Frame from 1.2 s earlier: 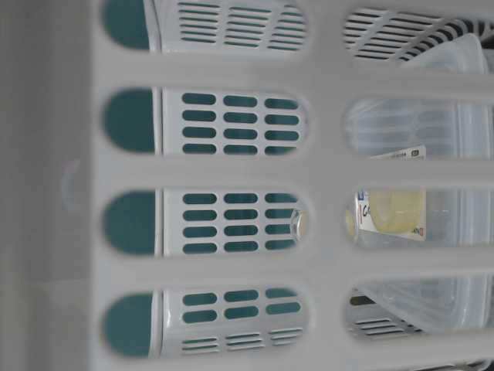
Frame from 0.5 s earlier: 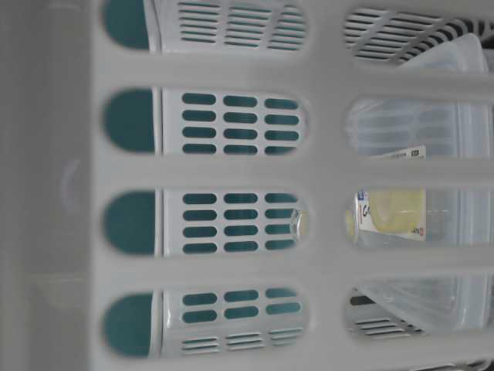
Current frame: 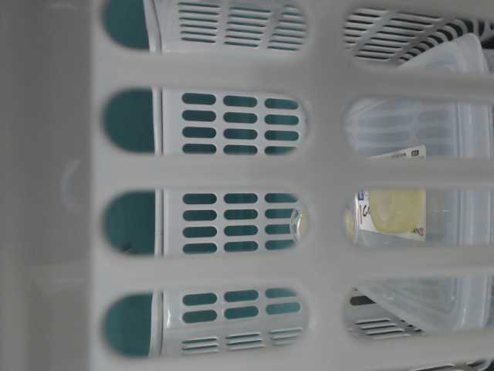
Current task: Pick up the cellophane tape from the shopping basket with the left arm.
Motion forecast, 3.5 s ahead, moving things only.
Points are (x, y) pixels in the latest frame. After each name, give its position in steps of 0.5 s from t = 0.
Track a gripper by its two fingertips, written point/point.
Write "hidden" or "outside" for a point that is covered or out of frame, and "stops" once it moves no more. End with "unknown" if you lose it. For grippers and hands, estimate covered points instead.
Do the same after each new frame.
yellowish cellophane tape roll: (396, 202) (396, 202) (396, 202) (396, 202) (247, 185) hidden hidden hidden
black robot gripper: (131, 249)/(126, 246) (289, 204)/(285, 193) (403, 193)/(389, 181) (427, 207)/(415, 194) (264, 189)/(258, 179) outside outside outside

